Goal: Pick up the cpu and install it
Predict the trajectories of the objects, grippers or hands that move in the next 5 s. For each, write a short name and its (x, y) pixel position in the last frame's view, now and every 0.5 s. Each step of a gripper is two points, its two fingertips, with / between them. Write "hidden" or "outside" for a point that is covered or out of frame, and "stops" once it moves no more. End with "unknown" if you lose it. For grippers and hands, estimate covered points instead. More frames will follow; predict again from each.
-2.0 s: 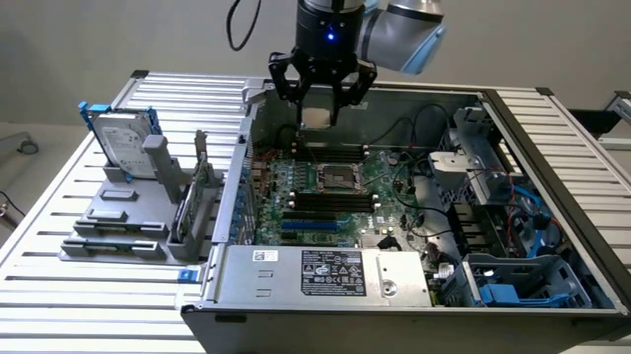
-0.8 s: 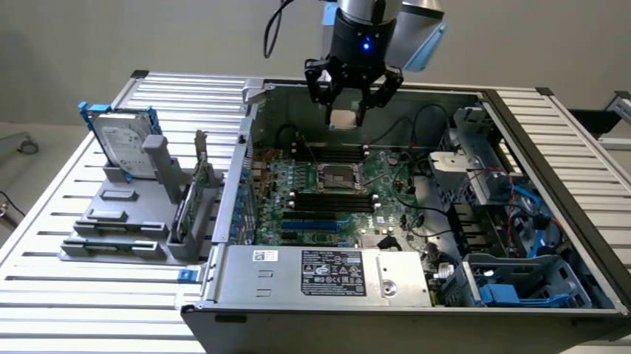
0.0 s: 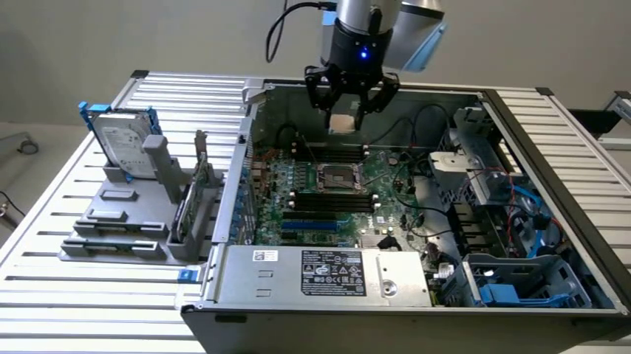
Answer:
square silver CPU: (342, 124) (342, 128) (341, 132) (341, 134) (341, 135) stops
gripper: (355, 128)/(328, 126) (354, 132)/(328, 131) (354, 137)/(328, 135) (354, 141)/(328, 139) stops

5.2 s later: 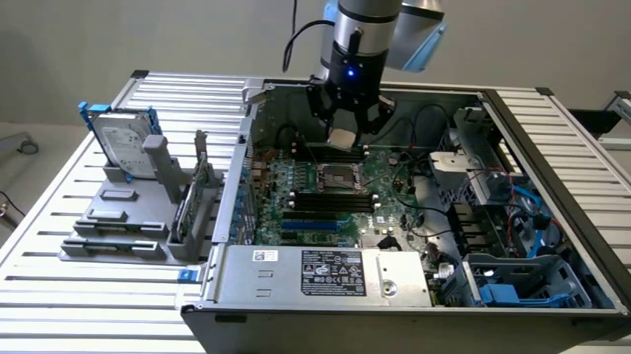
square silver CPU: (341, 140) (341, 142) (341, 144) (341, 146) (341, 148) (341, 151) (341, 153) (341, 155) (341, 157) stops
gripper: (354, 145)/(330, 138) (354, 148)/(331, 139) (354, 150)/(331, 140) (353, 153)/(332, 142) (353, 156)/(333, 144) (353, 159)/(334, 145) (352, 162)/(335, 147) (351, 164)/(337, 149) (351, 167)/(338, 151) stops

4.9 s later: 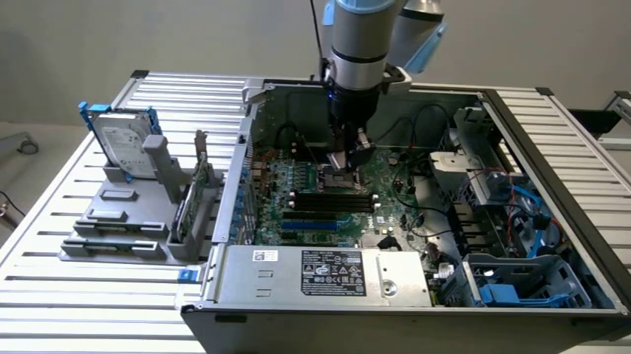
gripper: (350, 171)/(340, 154) (349, 172)/(342, 155) (348, 173)/(343, 155) (345, 175)/(341, 157) (340, 177)/(336, 160) (339, 179)/(337, 161) stops

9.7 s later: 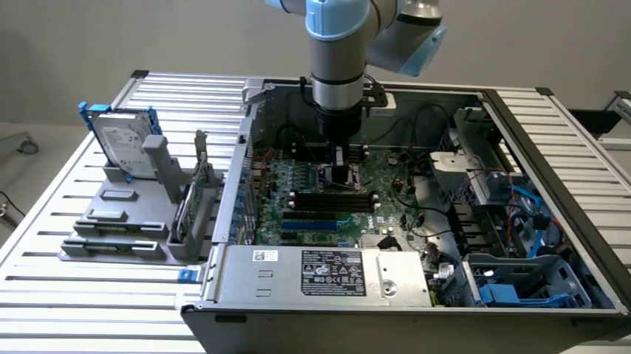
gripper: (339, 187)/(338, 169) (339, 187)/(338, 170) (339, 187)/(338, 170) (339, 187)/(338, 170) (340, 188)/(338, 169) (339, 188)/(338, 169) (340, 187)/(338, 167) (340, 183)/(339, 164) (341, 177)/(339, 157) (339, 173)/(337, 157) (333, 168)/(332, 162)

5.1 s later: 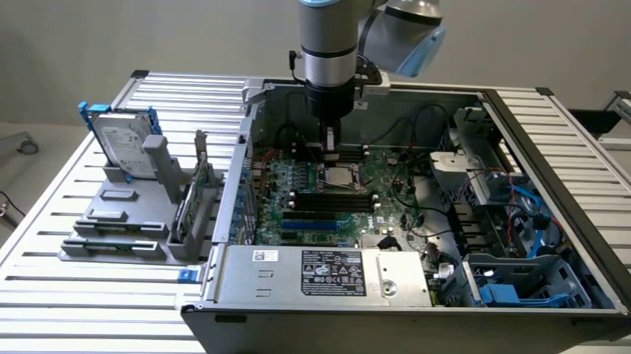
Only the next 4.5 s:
gripper: (331, 168)/(331, 162) (324, 165)/(324, 165) (320, 165)/(320, 165) (320, 165)/(320, 164) (320, 165)/(320, 164) (320, 164)/(320, 164) (323, 163)/(323, 163) (331, 162)/(331, 162) (344, 160)/(344, 160) (357, 158)/(356, 158)

